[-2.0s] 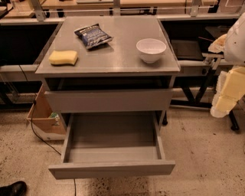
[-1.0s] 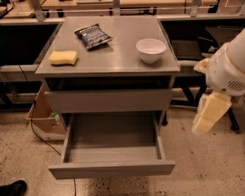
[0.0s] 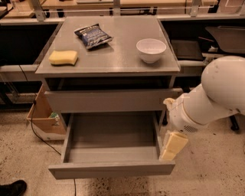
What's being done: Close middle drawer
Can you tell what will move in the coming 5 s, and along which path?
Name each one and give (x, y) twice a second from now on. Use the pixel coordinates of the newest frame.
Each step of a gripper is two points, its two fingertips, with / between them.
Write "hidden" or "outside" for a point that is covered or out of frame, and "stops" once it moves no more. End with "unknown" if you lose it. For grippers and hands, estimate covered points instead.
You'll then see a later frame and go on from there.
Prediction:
robot gripper: (164, 101)/(164, 160) (155, 107)/(153, 163) (145, 113)/(141, 166) (136, 120)/(132, 170) (129, 127)/(124, 175) (124, 132)/(119, 178) (122, 133)/(117, 178) (120, 135)/(115, 179) (119, 137)/(113, 180) (118, 146)/(114, 175) (117, 155)/(114, 170)

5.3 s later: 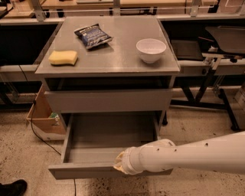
grey drawer: (113, 145) (113, 145) (113, 145) (113, 144) (113, 139) (113, 134) (113, 132) (113, 132) (113, 131) (112, 129) (112, 127)
robot gripper: (116, 161)/(114, 167) (113, 168)/(111, 172) (110, 171)/(109, 175) (110, 170)/(109, 173) (112, 162)/(111, 165) (116, 152)/(115, 155) (118, 148)/(117, 151) (118, 147)/(117, 150) (119, 144)/(118, 147) (120, 141)/(120, 143) (121, 137)/(121, 140)

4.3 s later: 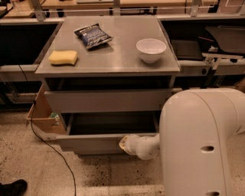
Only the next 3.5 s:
grey drawer: (113, 130) (112, 127) (112, 125) (112, 123) stops
robot gripper: (120, 142)/(119, 145) (121, 138)/(120, 141) (122, 135)/(121, 137) (122, 131)/(122, 134) (122, 130)/(121, 132) (123, 134)/(123, 136) (130, 135)/(129, 138) (136, 136)/(135, 138)

